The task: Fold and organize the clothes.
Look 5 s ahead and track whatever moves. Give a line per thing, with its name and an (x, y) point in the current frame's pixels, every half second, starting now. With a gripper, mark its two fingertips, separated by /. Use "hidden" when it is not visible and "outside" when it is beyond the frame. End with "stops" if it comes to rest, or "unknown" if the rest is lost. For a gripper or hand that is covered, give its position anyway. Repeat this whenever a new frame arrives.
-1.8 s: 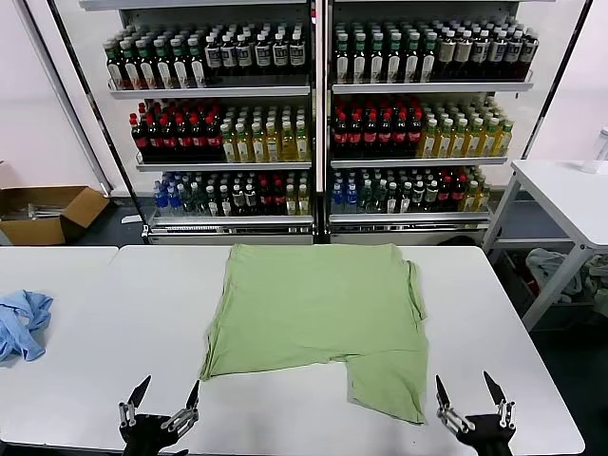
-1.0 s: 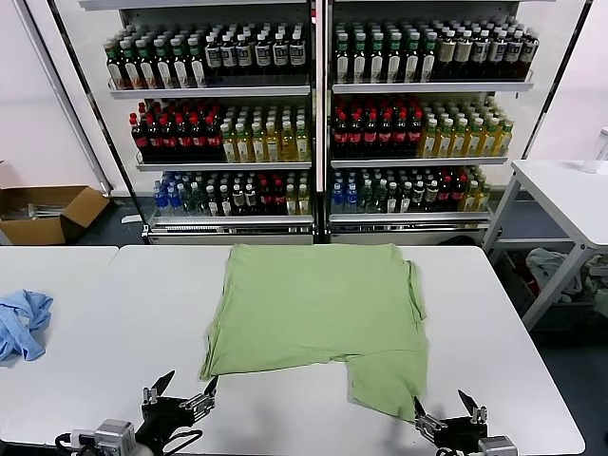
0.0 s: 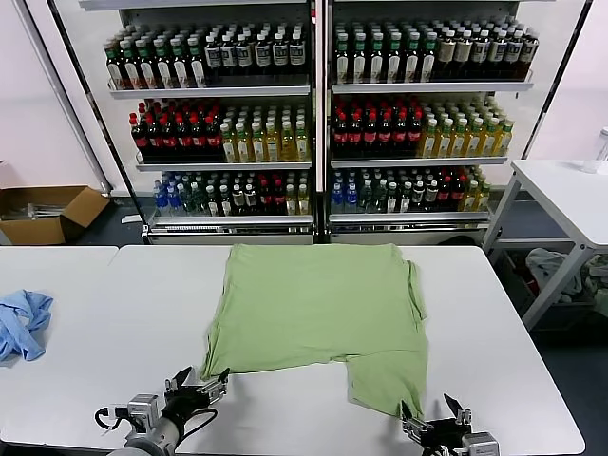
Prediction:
green polo shirt: (321, 315) (321, 315) (320, 314) (315, 315) (306, 314) (305, 305) (302, 299) stops
robot's left gripper: (191, 369)/(228, 370) (199, 368)/(224, 369) (217, 371)/(221, 371) (201, 361)/(203, 361) (178, 359)/(180, 359) (190, 325)/(193, 325) (195, 309)/(197, 309) (195, 307)/(198, 307) (187, 302)/(206, 305) (173, 301)/(211, 307) (185, 325)/(223, 330)
robot's right gripper: (436, 397)/(396, 402) (414, 394)/(397, 397) (404, 394)/(401, 394) (415, 377)/(413, 378) (425, 354)/(422, 354) (408, 323)/(405, 324) (390, 287)/(388, 288) (384, 285)/(381, 287) (399, 279)/(379, 287) (404, 277)/(370, 289) (412, 313)/(378, 321)

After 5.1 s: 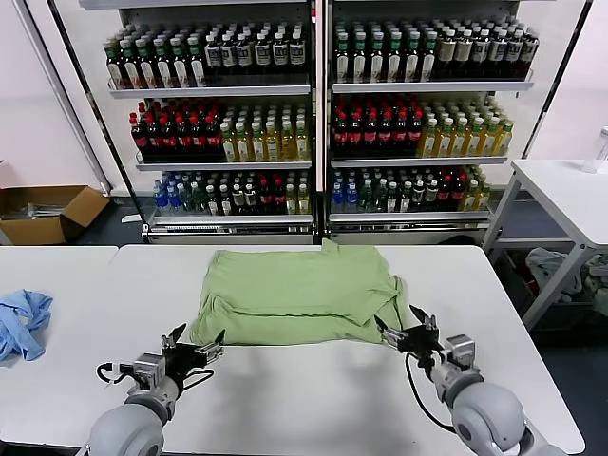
green polo shirt: (300, 296) (300, 296) (300, 296) (300, 296) (300, 297) (299, 301) (299, 311) (299, 332) (296, 360) (293, 370) (293, 370)
robot's left gripper: (186, 327)/(223, 332) (180, 334)/(216, 336) (177, 333)/(212, 333) (183, 333)/(211, 333) (190, 334)/(208, 334) (197, 335)/(199, 335) (184, 342)/(186, 342) (176, 363)/(178, 363) (162, 394)/(164, 395) (144, 411)/(161, 411) (123, 383)/(171, 384)
robot's right gripper: (414, 318)/(379, 326) (418, 327)/(384, 334) (414, 328)/(384, 334) (406, 331)/(385, 335) (396, 333)/(388, 334) (396, 330)/(393, 331) (400, 346)/(398, 347) (408, 388)/(405, 389) (404, 417)/(401, 419) (419, 420)/(404, 429) (449, 370)/(410, 388)

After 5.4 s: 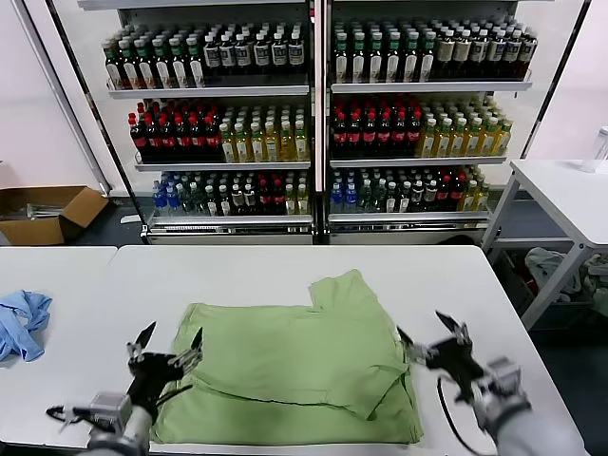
green polo shirt: (293, 370) (293, 370) (293, 370) (293, 370) (293, 370) (293, 369) (293, 367) (293, 367) (291, 378) (290, 389) (291, 392)
robot's left gripper: (154, 327)/(199, 331) (174, 308)/(212, 314) (174, 310)/(209, 316) (178, 311)/(211, 315) (177, 309)/(207, 311) (189, 314)/(201, 315) (194, 308)/(196, 308) (192, 301)/(194, 302) (186, 331)/(188, 331) (179, 341)/(181, 342) (174, 356)/(176, 357)
robot's right gripper: (427, 299)/(391, 312) (388, 258)/(358, 268) (370, 258)/(343, 267) (367, 266)/(340, 276) (365, 276)/(340, 286) (357, 282)/(347, 286) (356, 274)/(354, 275) (365, 272)/(363, 273) (378, 303)/(376, 304) (398, 337)/(396, 338) (401, 363)/(398, 364)

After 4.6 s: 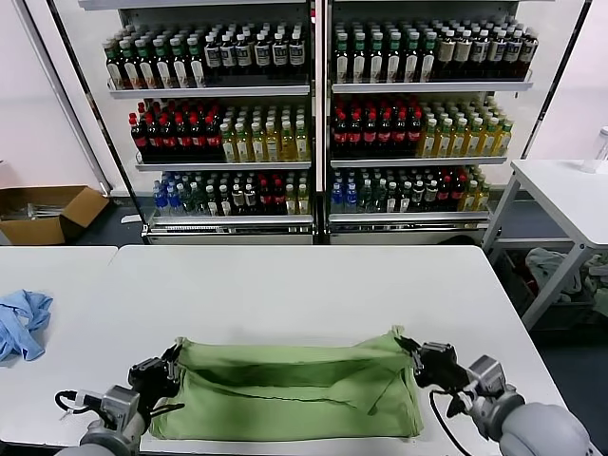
green polo shirt: (290, 390) (291, 392) (292, 394) (293, 395) (293, 395) (293, 395) (293, 395) (294, 395) (295, 395) (270, 389) (245, 383)
robot's left gripper: (178, 345)/(180, 345) (173, 360)/(176, 361) (171, 370)/(173, 371) (164, 372)/(173, 375) (133, 349)/(169, 358) (134, 363)/(180, 367) (140, 386)/(184, 382) (160, 397)/(197, 391) (180, 388)/(193, 387) (126, 356)/(129, 356) (77, 324)/(81, 324)
robot's right gripper: (399, 344)/(397, 346) (400, 367)/(398, 368) (401, 380)/(398, 382) (415, 380)/(401, 389) (438, 357)/(403, 375) (479, 323)/(438, 331) (508, 299)/(465, 301) (520, 293)/(477, 292) (518, 293)/(475, 292) stops

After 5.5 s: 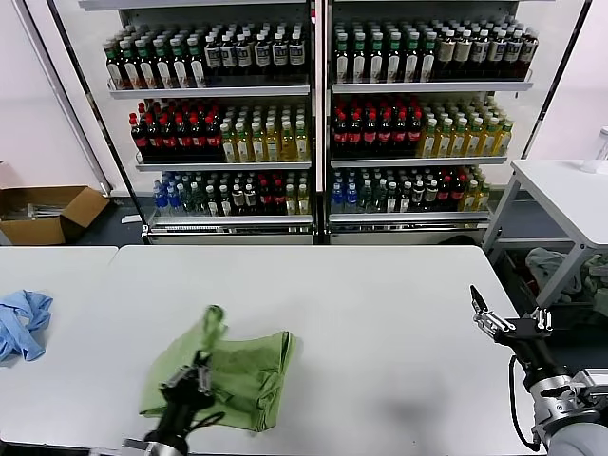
green polo shirt: (219, 377) (227, 380) (234, 382) (234, 382) (234, 382) (230, 379) (225, 375) (196, 360) (72, 305) (120, 332) (181, 337)
robot's left gripper: (202, 339)/(205, 339) (263, 365)/(266, 366) (269, 349)/(291, 359) (196, 334)/(238, 346) (153, 356)/(193, 358) (165, 370)/(199, 369) (185, 372)/(197, 371) (155, 341)/(159, 341) (57, 273)/(62, 273) (147, 325)/(151, 326) (225, 331)/(228, 333)
robot's right gripper: (515, 289)/(472, 288) (512, 290)/(469, 290) (504, 289)/(461, 290) (505, 288)/(462, 290) (504, 289)/(461, 291) (504, 290)/(461, 292) (502, 289)/(458, 291) (493, 286)/(451, 288) (486, 281)/(444, 284) stops

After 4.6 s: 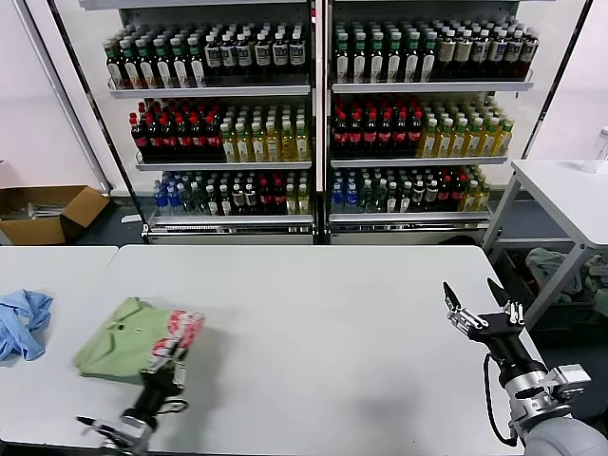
green polo shirt: (139, 341) (191, 336) (213, 336) (219, 339) (221, 338) (225, 336) (228, 334) (281, 321) (310, 317) stops
robot's left gripper: (174, 334)/(178, 336) (233, 326)/(236, 328) (234, 286)/(260, 293) (178, 271)/(229, 282) (173, 284)/(223, 296) (173, 291)/(223, 303) (173, 296)/(223, 306) (172, 298)/(222, 308) (177, 298)/(227, 308) (176, 302)/(225, 312) (158, 311)/(206, 317)
robot's right gripper: (487, 283)/(445, 285) (486, 284)/(443, 286) (469, 281)/(428, 285) (378, 289)/(343, 294) (308, 326)/(276, 335) (285, 331)/(261, 338) (272, 329)/(268, 330) (324, 315)/(322, 315) (407, 295)/(390, 299) (520, 293)/(472, 294) (531, 314)/(477, 314)

